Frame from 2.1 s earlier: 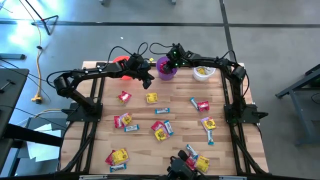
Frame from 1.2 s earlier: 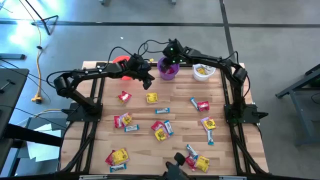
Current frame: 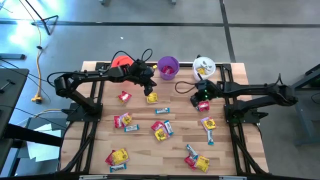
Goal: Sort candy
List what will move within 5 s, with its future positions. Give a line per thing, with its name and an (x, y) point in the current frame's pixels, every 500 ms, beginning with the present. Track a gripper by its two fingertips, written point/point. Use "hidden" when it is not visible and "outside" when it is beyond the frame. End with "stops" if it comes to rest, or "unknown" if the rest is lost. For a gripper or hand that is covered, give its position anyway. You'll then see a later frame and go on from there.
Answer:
yellow candy packet: (202, 163) (202, 163) (202, 163) (202, 163) (202, 163) (202, 163) (202, 163) (202, 163) (203, 162) (200, 141) (196, 101)
robot's left gripper: (156, 85)/(156, 85) (154, 86)/(154, 86) (153, 83)/(153, 83) (153, 83)/(153, 83) (149, 85)/(149, 85) (150, 87)/(150, 87) stops
robot's right gripper: (191, 97)/(191, 97) (193, 100)/(193, 100) (196, 96)/(196, 96) (199, 86)/(199, 86) (202, 109)/(203, 109) (203, 140)/(204, 138) (201, 158)/(204, 153) (200, 162)/(203, 157) (202, 158)/(202, 157) (198, 142)/(198, 142) (191, 96)/(191, 96)

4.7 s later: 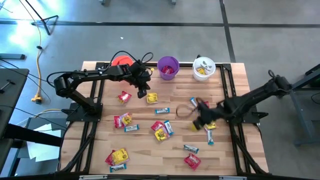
yellow candy packet: (197, 125) (194, 80) (197, 70) (202, 69) (201, 69) (202, 71) stops
blue candy bar: (131, 128) (131, 128) (131, 128) (131, 128) (131, 128) (131, 128) (131, 128) (131, 128) (131, 128) (131, 128) (133, 119)
robot's left gripper: (150, 88)/(150, 88) (151, 88)/(151, 88) (152, 86)/(152, 86) (155, 87)/(155, 87) (142, 93)/(142, 93) (127, 95)/(127, 95) (123, 117)/(123, 117) (130, 133)/(130, 135) (132, 124)/(134, 130) (131, 126)/(132, 131) (133, 123)/(133, 124)
robot's right gripper: (194, 122)/(194, 122) (193, 76)/(193, 76) (205, 62)/(205, 62) (204, 64)/(204, 64) (204, 66)/(204, 66) (201, 65)/(206, 65) (197, 63)/(198, 63) stops

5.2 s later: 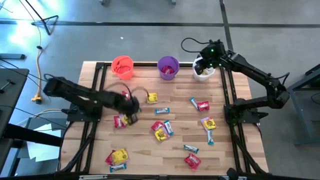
blue candy bar: (135, 110) hidden (125, 67) (125, 69) (125, 69) hidden hidden (125, 69) stops
blue candy bar: (118, 168) (118, 168) (118, 168) (118, 168) (118, 168) (118, 168) (118, 168) (118, 168) (118, 168) (119, 167) (126, 156)
robot's left gripper: (134, 110)/(134, 111) (122, 67)/(122, 67) (123, 64)/(123, 65) (125, 65)/(126, 66) (129, 61)/(131, 62) (139, 86)/(139, 86) (130, 126)/(130, 126) (115, 160)/(115, 160) (117, 165)/(119, 170) (118, 165)/(120, 171) (124, 165)/(125, 166)
robot's right gripper: (196, 63)/(197, 62) (195, 62)/(196, 61) (195, 60)/(195, 60) (195, 60)/(195, 60) (195, 60)/(195, 60) (193, 62)/(193, 62) (190, 65)/(190, 65) (186, 72)/(186, 72) (184, 76)/(184, 76) stops

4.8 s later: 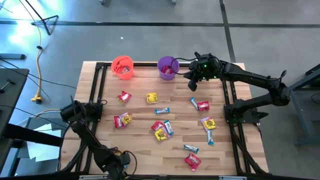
blue candy bar: (121, 166) (133, 139) (138, 83) (123, 69) (122, 69) (123, 70) hidden hidden (124, 70) stops
robot's left gripper: (120, 167)/(121, 168) (133, 141)/(134, 141) (139, 85)/(139, 85) (124, 65)/(124, 65) (121, 65)/(121, 65) (123, 67)/(124, 68) (122, 63)/(127, 65) (123, 76)/(127, 79) (124, 85)/(127, 89) (125, 87)/(127, 91) (125, 88)/(127, 92)
robot's right gripper: (184, 77)/(184, 77) (184, 76)/(184, 76) (184, 75)/(184, 75) (185, 70)/(185, 70) (186, 67)/(186, 67) (185, 69)/(185, 69) (181, 75)/(181, 75) (171, 102)/(171, 101) (165, 134)/(166, 127) (164, 137)/(165, 130) (164, 135)/(164, 132)

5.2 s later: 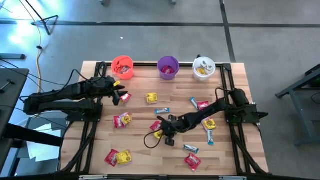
yellow candy packet: (161, 132) (157, 127) (188, 85) (199, 69) (200, 67) (201, 66) (201, 66) (202, 67) (202, 69) stops
robot's left gripper: (125, 88)/(127, 92) (125, 87)/(127, 91) (124, 85)/(127, 89) (124, 83)/(127, 87) (124, 82)/(127, 86) (124, 82)/(127, 86) (130, 92)/(131, 94) (137, 107)/(137, 107) (143, 110)/(143, 110) (143, 110)/(143, 110) (143, 107)/(143, 107)
robot's right gripper: (163, 134)/(163, 134) (160, 126)/(160, 125) (192, 74)/(192, 74) (207, 63)/(207, 63) (204, 67)/(204, 67) (200, 64)/(206, 64) (190, 76)/(190, 76) (185, 104)/(185, 104) (192, 146)/(192, 145) (192, 153)/(194, 147) (194, 152)/(195, 151)

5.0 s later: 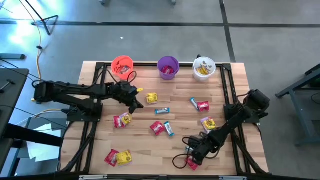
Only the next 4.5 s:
blue candy bar: (192, 150) (177, 126) (167, 107) (164, 102) (164, 100) (164, 98) (160, 91) hidden (123, 67) (123, 69)
robot's left gripper: (143, 107)/(143, 107) (149, 102)/(149, 103) (153, 101)/(153, 102) (157, 97)/(158, 98) (162, 99)/(163, 101) (162, 98)/(162, 98) (157, 88)/(157, 88) (130, 72)/(130, 72) (122, 64)/(122, 64) (124, 66)/(127, 67)
robot's right gripper: (194, 152)/(195, 151) (180, 132)/(181, 131) (167, 106)/(167, 106) (165, 103)/(165, 103) (165, 103)/(165, 102) (165, 101)/(165, 100) (164, 99)/(167, 94) stops

